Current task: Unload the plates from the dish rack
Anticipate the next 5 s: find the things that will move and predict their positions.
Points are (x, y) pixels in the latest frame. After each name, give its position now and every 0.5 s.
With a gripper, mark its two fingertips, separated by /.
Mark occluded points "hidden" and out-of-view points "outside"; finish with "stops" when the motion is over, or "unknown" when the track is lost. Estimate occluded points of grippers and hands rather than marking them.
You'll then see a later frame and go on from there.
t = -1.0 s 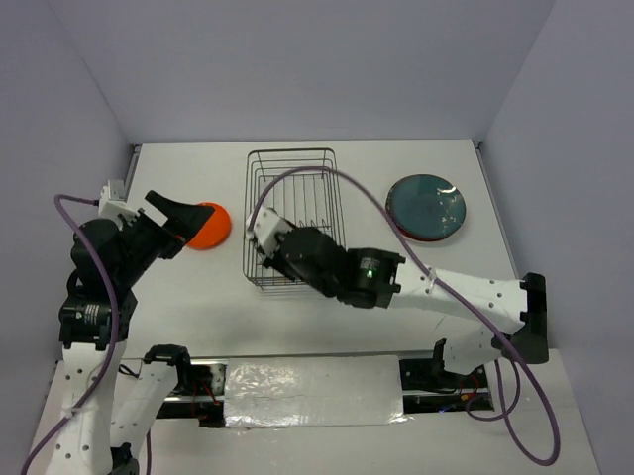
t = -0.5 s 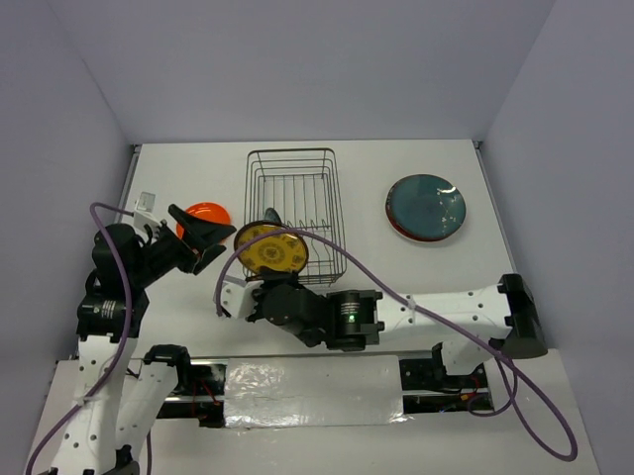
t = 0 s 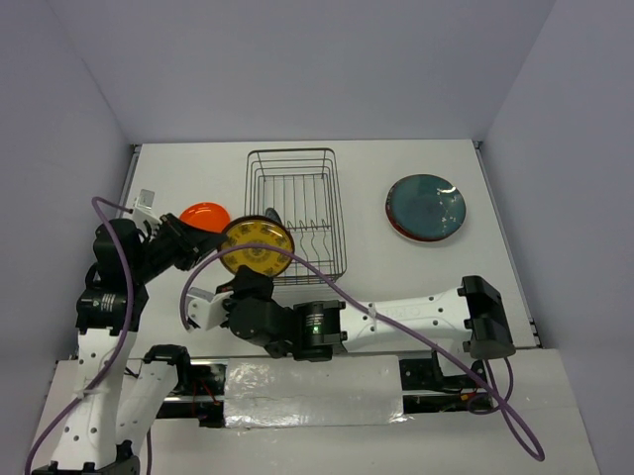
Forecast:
yellow patterned plate: (257, 246) (248, 241) (224, 222) (200, 218) (201, 224) stops
robot's left gripper: (225, 239)/(226, 237) (212, 239)/(213, 238) (184, 220)/(185, 217) (173, 235)/(174, 232) (175, 237)/(176, 234) (163, 240)/(173, 209) (148, 226)/(177, 206) (150, 252)/(182, 235) stops
robot's right gripper: (239, 269)/(239, 267) (232, 273)/(241, 250) (302, 279)/(326, 249) (309, 303)/(334, 266) (311, 310)/(335, 275) (293, 309)/(319, 277) (246, 243)/(282, 234) (260, 227)/(276, 225) (261, 226)/(266, 226) (265, 225)/(267, 225) (265, 204)/(268, 205)

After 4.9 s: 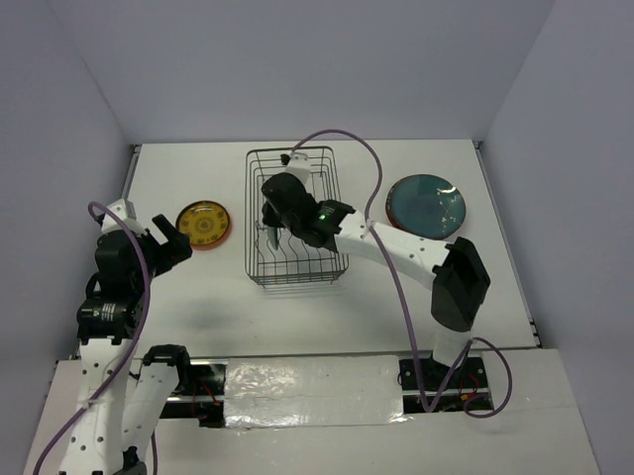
blue patterned plate: (271, 224) (270, 232) (270, 241) (231, 252) (213, 254) (197, 234) (192, 223) (200, 227) (202, 224) stops
robot's left gripper: (153, 252)/(186, 236) (170, 235)/(194, 214) (201, 243)/(215, 226) (209, 246)/(212, 243) (198, 248)/(200, 246) (175, 227)/(177, 224) (173, 223)/(175, 220) (176, 241)/(188, 216) (179, 238)/(192, 213) (173, 241)/(187, 213) (136, 226)/(165, 203)
robot's right gripper: (266, 208)/(268, 208) (262, 221)/(264, 219) (260, 263)/(261, 261) (212, 277)/(212, 275) (228, 290)/(243, 255) (288, 290)/(317, 251) (312, 305)/(337, 266) (312, 309)/(336, 271) (309, 313)/(332, 275) (310, 312)/(334, 275) (352, 244)/(392, 239)

